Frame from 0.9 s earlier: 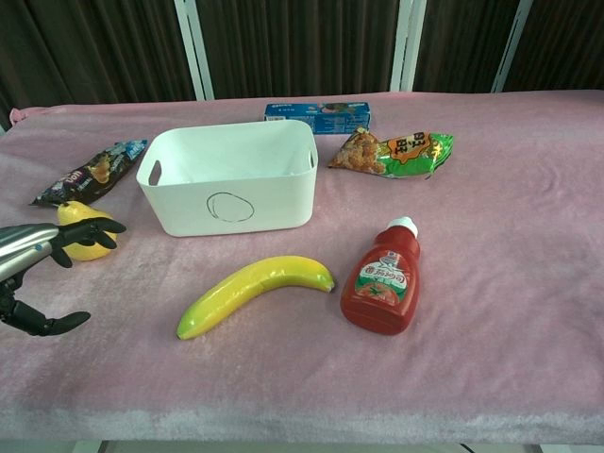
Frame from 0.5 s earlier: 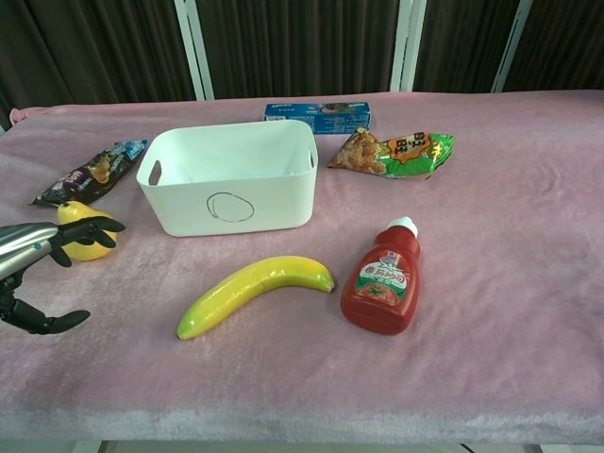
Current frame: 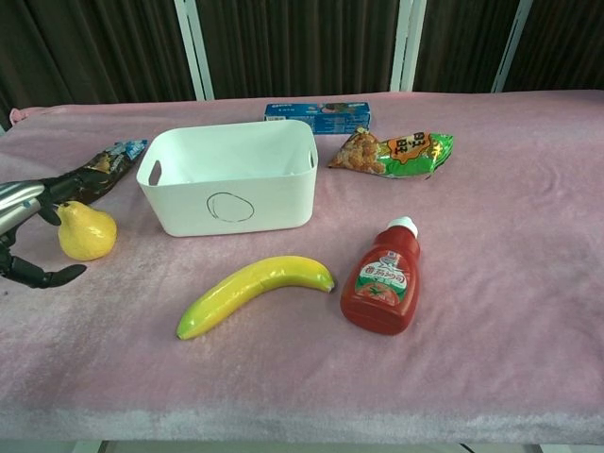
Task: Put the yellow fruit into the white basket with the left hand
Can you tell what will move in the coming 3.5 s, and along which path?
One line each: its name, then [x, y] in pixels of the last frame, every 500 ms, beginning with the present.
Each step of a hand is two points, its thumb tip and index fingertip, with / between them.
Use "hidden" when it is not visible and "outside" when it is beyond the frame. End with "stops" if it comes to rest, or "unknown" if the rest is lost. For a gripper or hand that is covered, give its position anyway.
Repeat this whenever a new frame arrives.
yellow pear: [87, 232] [87, 232] [88, 228] [85, 207] [97, 135] [188, 147] [255, 166] [280, 170]
five-fingered robot hand: [86, 267]/[108, 176] [81, 249]/[97, 171] [93, 246]/[101, 194] [93, 227]/[99, 184] [101, 155]/[110, 101] [179, 141]/[179, 62] [167, 154]/[174, 62] outside

